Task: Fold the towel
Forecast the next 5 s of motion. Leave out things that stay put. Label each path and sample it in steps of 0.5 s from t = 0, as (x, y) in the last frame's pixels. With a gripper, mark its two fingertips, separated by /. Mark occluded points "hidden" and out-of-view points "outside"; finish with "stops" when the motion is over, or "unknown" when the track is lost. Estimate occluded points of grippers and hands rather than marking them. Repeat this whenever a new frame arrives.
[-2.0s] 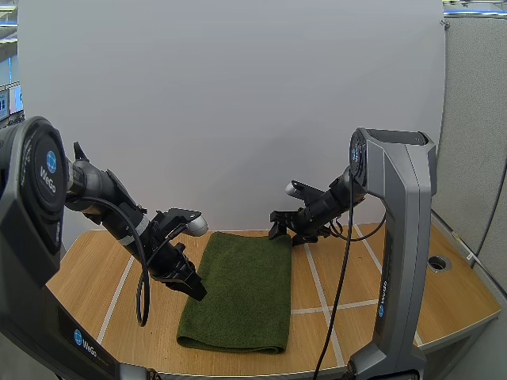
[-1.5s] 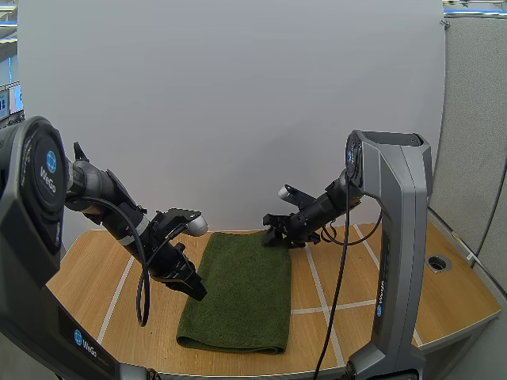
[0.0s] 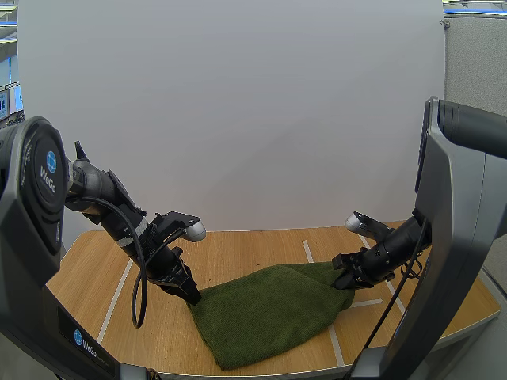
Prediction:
green towel: (269, 311) (271, 310) (271, 310) (271, 310) (271, 310) (271, 310) (273, 310) (275, 308) (272, 303) (262, 299) (263, 300)
robot's left gripper: (193, 295)/(198, 298) (191, 297)/(195, 300) (188, 299)/(193, 302) (183, 307)/(203, 312) (184, 314)/(205, 318) (185, 315)/(206, 317) (196, 313)/(216, 314) (210, 311)/(211, 311) (197, 280)/(198, 281) (189, 278)/(191, 279) (175, 254)/(196, 263)
robot's right gripper: (336, 291)/(338, 292) (329, 287)/(355, 292) (339, 227)/(366, 228) (336, 222)/(363, 222) (338, 225)/(364, 224) (338, 225)/(364, 224) (338, 225)/(364, 224) (338, 225)/(364, 224) (340, 229)/(366, 227) (340, 231)/(367, 228) (337, 238)/(363, 237)

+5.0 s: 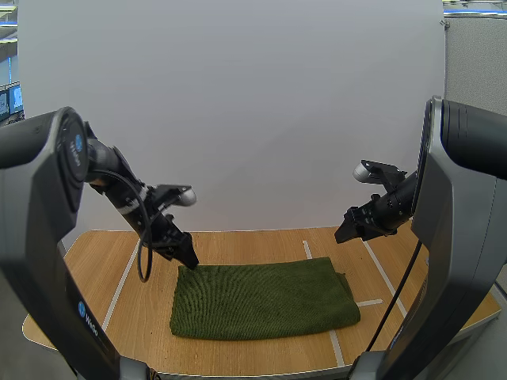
robot's left gripper: (175, 254)/(196, 263) (169, 227)/(192, 239) (180, 234)/(180, 234) (180, 234)/(180, 234) (180, 234)/(180, 234) (180, 234)/(180, 234) (180, 234)/(180, 234) (180, 234)/(180, 234) (180, 234)/(180, 234) (180, 234)/(180, 234) (177, 228)/(177, 228)
robot's right gripper: (337, 238)/(363, 237) (337, 238)/(363, 237) (354, 239)/(354, 239) (353, 223)/(353, 223) (331, 218)/(331, 218) (341, 246)/(341, 246) (352, 258)/(352, 258) (356, 255)/(356, 255) (354, 253)/(354, 253) (372, 256)/(372, 256) (356, 279)/(375, 280)

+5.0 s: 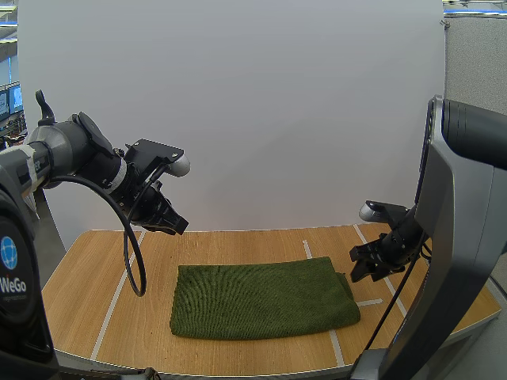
robot's left gripper: (177, 228)/(177, 228) (179, 229)/(179, 229) (176, 235)/(177, 235) (162, 263)/(162, 263) (171, 292)/(171, 292) (178, 301)/(178, 301) (176, 281)/(176, 281) (182, 295)/(182, 295) (186, 299)/(186, 299) stops
robot's right gripper: (356, 279)/(375, 280) (347, 287)/(374, 286) (338, 297)/(362, 298) (336, 296)/(359, 297) (336, 296)/(359, 297) (334, 296)/(358, 298) (334, 296)/(357, 298) (334, 296)/(357, 298) (331, 294)/(354, 297) (319, 295)/(341, 299) (308, 294)/(330, 298)

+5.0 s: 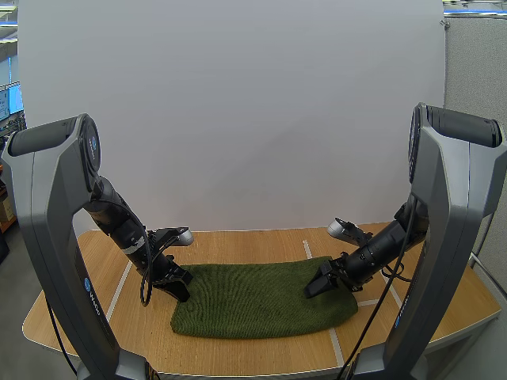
green towel: (263, 299) (261, 298) (261, 295) (248, 295) (234, 295) (227, 296) (224, 296) (223, 297) stops
robot's left gripper: (186, 300)/(186, 300) (186, 300)/(186, 300) (187, 300)/(187, 300) (187, 300)/(187, 300) (187, 300)/(187, 300) (187, 300)/(187, 300) (189, 299)/(189, 299) (189, 299)/(189, 299) (190, 299)/(190, 299) (187, 283)/(187, 283) (179, 248)/(179, 248)
robot's right gripper: (308, 294)/(330, 298) (315, 294)/(322, 296) (316, 279)/(317, 279) (277, 275)/(278, 275) (239, 283)/(240, 283) (219, 281)/(220, 280) (210, 286)/(211, 286) (209, 290)/(210, 289) (202, 293)/(204, 292) (202, 293)/(203, 293) (190, 291)/(216, 286)

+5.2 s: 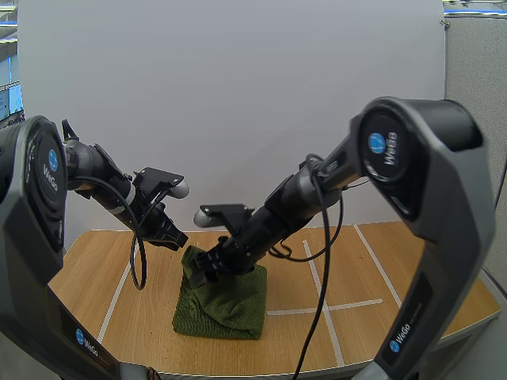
robot's left gripper: (178, 242)/(178, 242) (174, 235)/(174, 235) (188, 258)/(188, 258) (193, 271)/(193, 271) (184, 265)/(194, 266) (180, 275)/(196, 276) (182, 256)/(197, 257) (192, 276)/(206, 278) (193, 278)/(201, 279) (197, 260)/(197, 260) (192, 257)/(199, 258)
robot's right gripper: (195, 280)/(223, 273) (218, 275)/(245, 266) (235, 281)/(235, 281) (245, 316)/(245, 316) (245, 331)/(245, 331) (240, 335)/(240, 335) stops

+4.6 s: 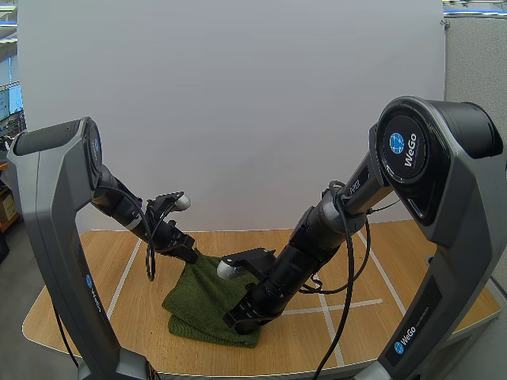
green towel: (215, 300) (215, 300) (215, 301) (215, 301) (218, 294) (225, 287) (238, 283) stops
robot's left gripper: (195, 259)/(196, 259) (191, 255)/(203, 256) (191, 229)/(203, 233) (187, 266)/(187, 266) (200, 292)/(200, 292) (213, 286)/(213, 286) (217, 276)/(217, 276) (223, 274)/(223, 274) (198, 258)/(198, 258) (188, 253)/(188, 253) (188, 270)/(188, 270)
robot's right gripper: (239, 335)/(239, 335) (239, 336)/(239, 336) (239, 308)/(239, 308) (236, 307)/(236, 307) (244, 321)/(244, 321) (250, 298)/(250, 298) (271, 290)/(271, 290) (265, 284)/(265, 284) (272, 276)/(272, 276) (273, 275)/(273, 275) (275, 284)/(275, 284)

